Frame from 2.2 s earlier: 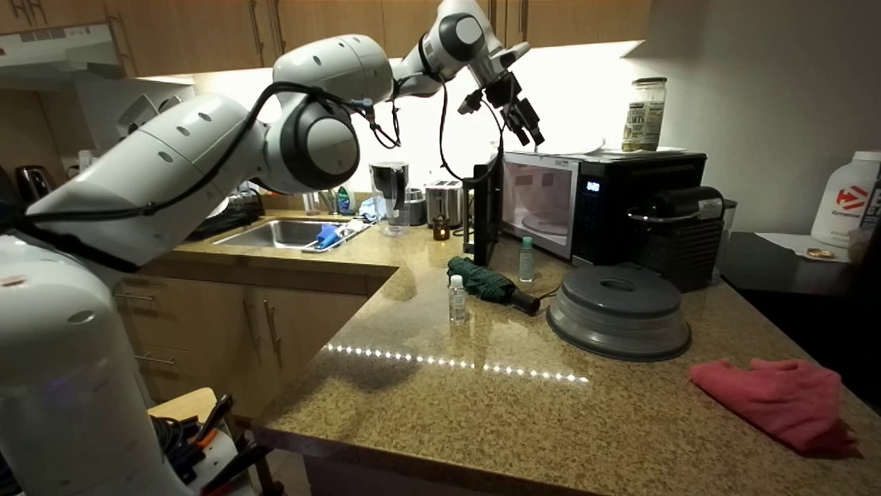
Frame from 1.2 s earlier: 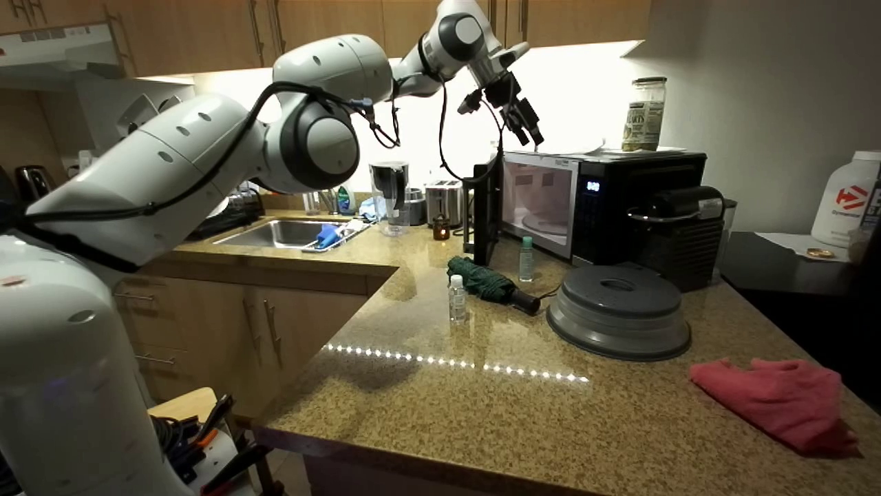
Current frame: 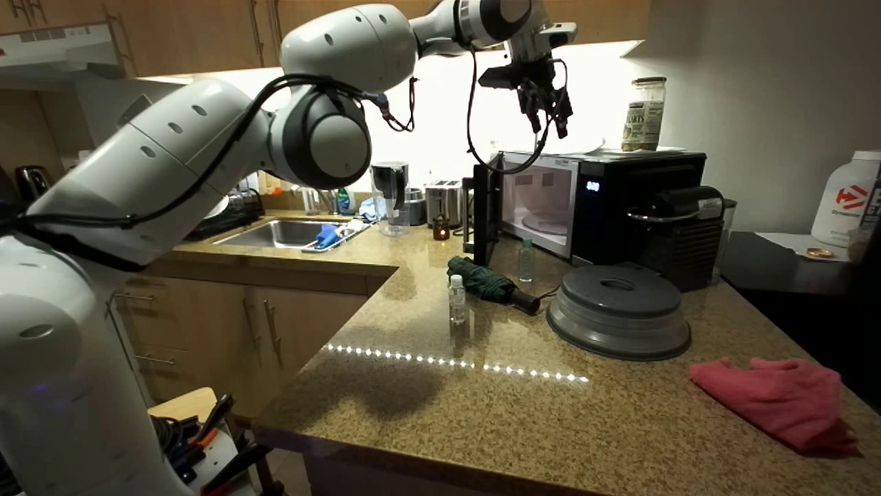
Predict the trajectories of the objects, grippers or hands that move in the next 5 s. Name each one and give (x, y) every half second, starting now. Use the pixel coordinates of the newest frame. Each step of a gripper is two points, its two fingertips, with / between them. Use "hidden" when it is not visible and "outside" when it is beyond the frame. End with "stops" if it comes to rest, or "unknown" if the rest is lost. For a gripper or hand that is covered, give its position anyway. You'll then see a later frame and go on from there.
gripper: (563, 138)/(540, 132) (556, 149)/(534, 142) (561, 177)/(539, 169) (560, 193)/(539, 184) (559, 206)/(538, 198) (555, 211)/(534, 203) (556, 209)/(535, 203) (548, 207)/(527, 202) stops

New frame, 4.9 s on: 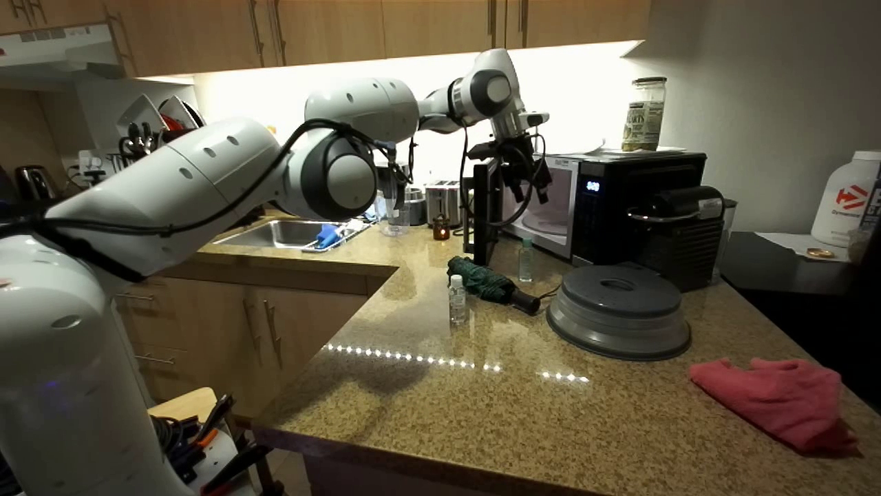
black microwave door: (487, 205) (487, 205) (487, 205) (486, 205) (478, 205) (467, 205) (458, 205) (453, 205) stops
gripper: (544, 203)/(522, 202) (539, 202)/(518, 203) (534, 202)/(513, 203) (534, 201)/(513, 202) (525, 198)/(504, 200) (504, 194)/(482, 198) (491, 194)/(469, 197) (484, 193)/(463, 197) (473, 194)/(451, 198) (473, 194)/(451, 198) (512, 184)/(491, 186)

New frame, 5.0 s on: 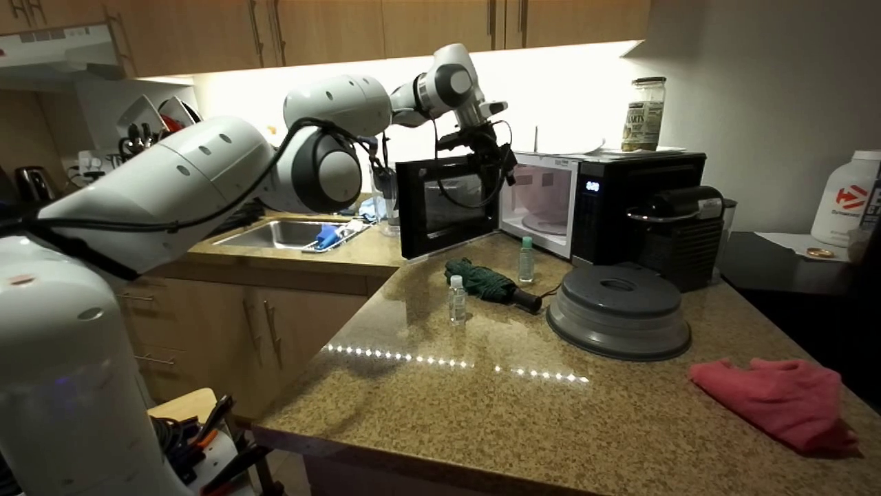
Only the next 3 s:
gripper: (512, 184)/(491, 186) (545, 159)/(525, 161) (540, 154)/(520, 157) (515, 151)/(499, 152) (471, 151)/(467, 149) (461, 150)/(462, 149) (462, 150)/(462, 149)

